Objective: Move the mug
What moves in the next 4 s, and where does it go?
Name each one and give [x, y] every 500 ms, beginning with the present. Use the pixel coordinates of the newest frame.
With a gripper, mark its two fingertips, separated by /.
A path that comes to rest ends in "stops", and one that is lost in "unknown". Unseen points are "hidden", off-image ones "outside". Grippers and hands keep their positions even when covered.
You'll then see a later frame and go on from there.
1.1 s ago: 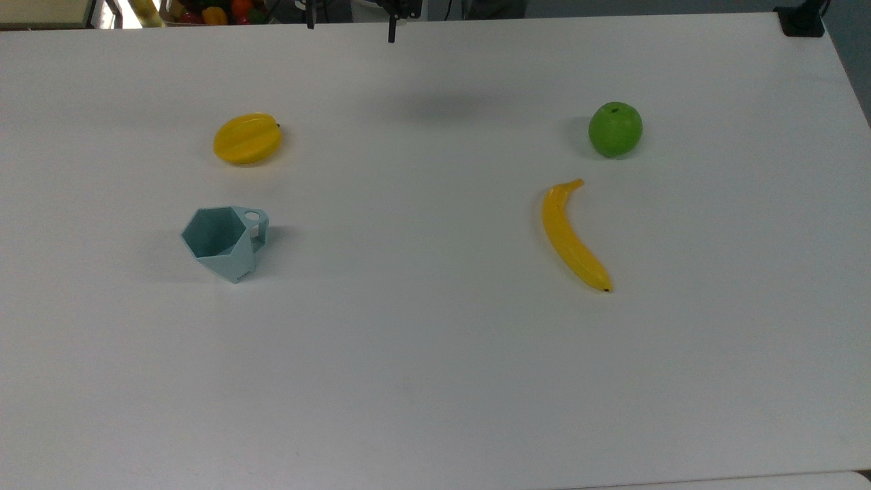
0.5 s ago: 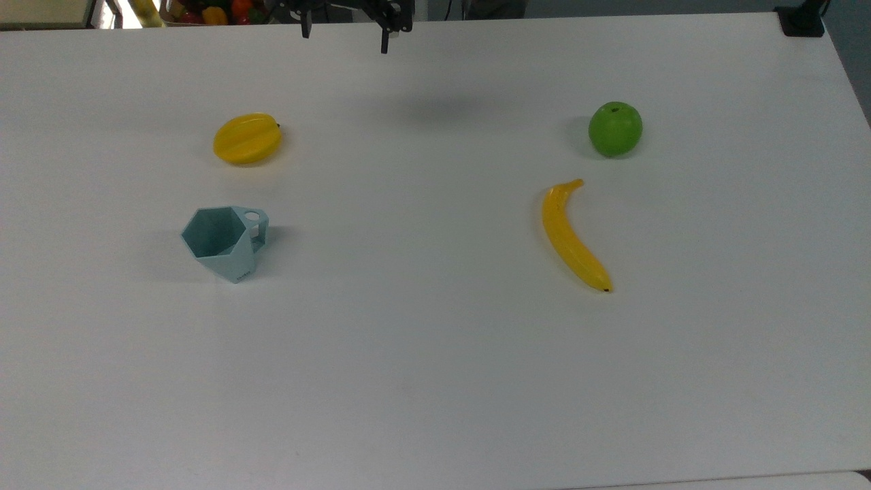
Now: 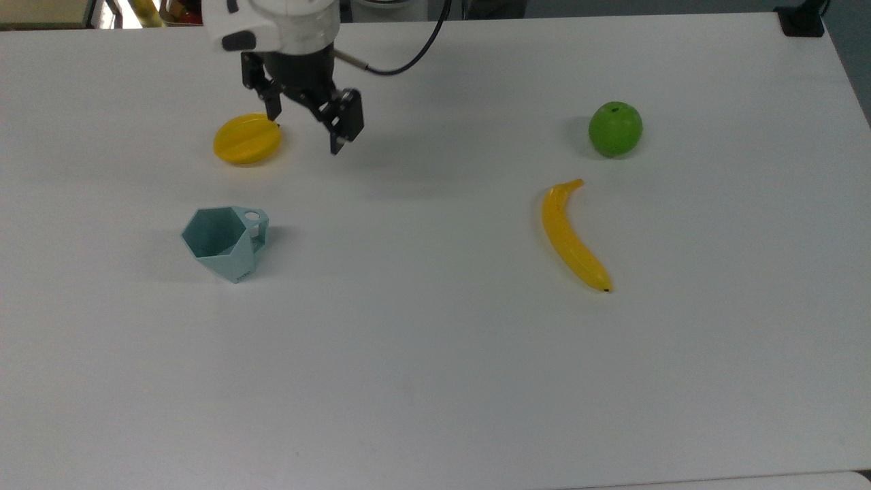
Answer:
light blue hexagonal mug: [227, 241] [227, 241] [221, 244] [273, 233] [362, 204] [416, 152] [408, 152] stops
gripper: [279, 121]/[335, 150] [252, 193]/[284, 233] [259, 228]/[272, 244] [280, 234]/[291, 242] [379, 169]/[393, 174] [418, 126]/[431, 129] [404, 122]/[434, 130] [385, 82]/[442, 96] [331, 17]/[404, 24]

